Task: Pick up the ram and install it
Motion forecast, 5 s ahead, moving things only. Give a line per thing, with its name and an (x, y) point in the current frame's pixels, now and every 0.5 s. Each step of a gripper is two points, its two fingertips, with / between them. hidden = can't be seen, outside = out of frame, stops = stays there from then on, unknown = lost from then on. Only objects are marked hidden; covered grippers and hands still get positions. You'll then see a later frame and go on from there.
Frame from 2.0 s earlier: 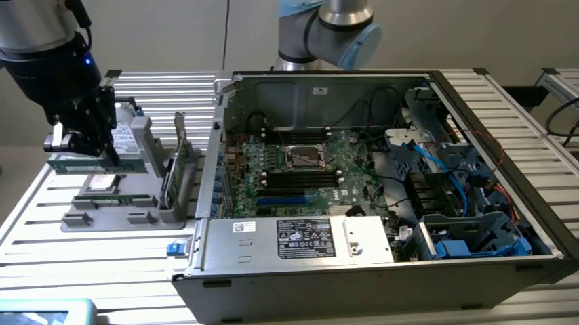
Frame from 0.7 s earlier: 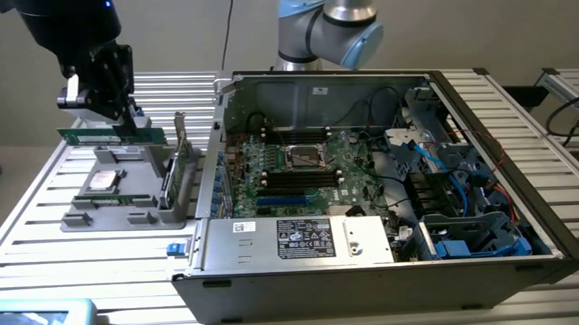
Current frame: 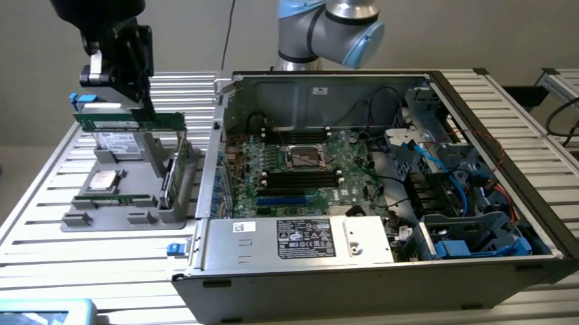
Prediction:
green RAM stick: (129, 122) (147, 119) (166, 117) (184, 117) (202, 116) (222, 116) (240, 116) (257, 114) (272, 111) (280, 105) (285, 100)
gripper: (146, 119)/(145, 120) (163, 115)/(162, 116) (181, 114)/(181, 116) (200, 114)/(200, 115) (219, 113)/(218, 115) (237, 113)/(237, 114) (256, 113)/(255, 114) (273, 112)/(273, 113) (287, 108)/(287, 109) (294, 101)/(294, 102) (302, 96)/(302, 97)

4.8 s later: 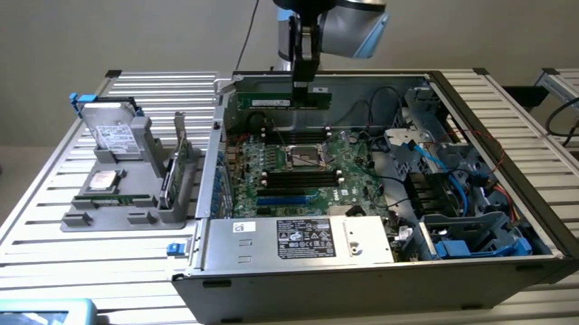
green RAM stick: (284, 101) (287, 99) (290, 97) (292, 95) (294, 94) (294, 95) (294, 97) (296, 99) (297, 101) (298, 104) (299, 107)
gripper: (298, 98)/(299, 99) (307, 94)/(307, 94) (308, 91)/(308, 92) (308, 91)/(308, 92) (308, 90)/(308, 91) (307, 91)/(307, 92) (307, 94)/(307, 94) (308, 96)/(308, 96) (310, 98)/(311, 99) (312, 102)/(312, 103) (312, 103)/(312, 104)

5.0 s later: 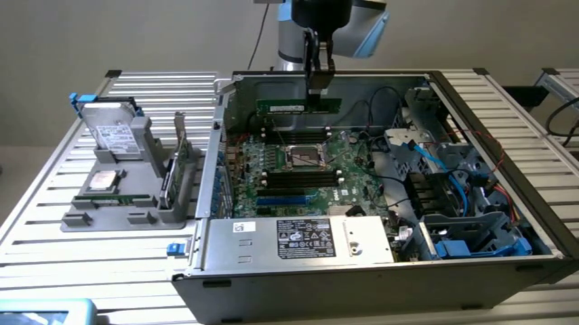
green RAM stick: (299, 107) (299, 109) (299, 112) (299, 115) (300, 118) (300, 122) (300, 125) (301, 129) (301, 133) (301, 137) (301, 141)
gripper: (312, 103)/(312, 104) (312, 104)/(312, 105) (312, 108)/(312, 109) (312, 112)/(313, 113) (312, 116)/(313, 116) (313, 119)/(313, 119) (313, 122)/(314, 122) (313, 125)/(314, 126) (313, 129)/(313, 130) (314, 134)/(314, 135) (313, 138)/(314, 139)

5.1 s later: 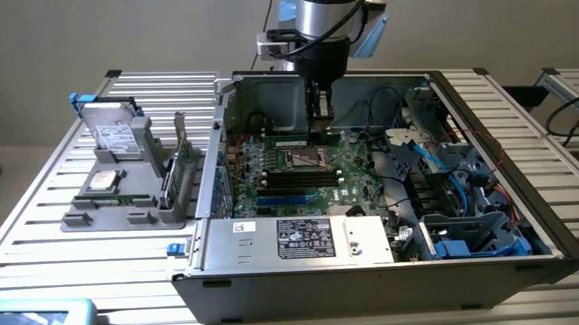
green RAM stick: (301, 142) (302, 145) (302, 148) (302, 150) (302, 152) (302, 156) (303, 159) (303, 162) (303, 164) stops
gripper: (313, 139)/(314, 140) (314, 143)/(314, 144) (314, 145)/(314, 146) (314, 146)/(314, 147) (313, 150)/(313, 151) (314, 154)/(314, 154) (314, 157)/(315, 158) (314, 160)/(314, 161) stops

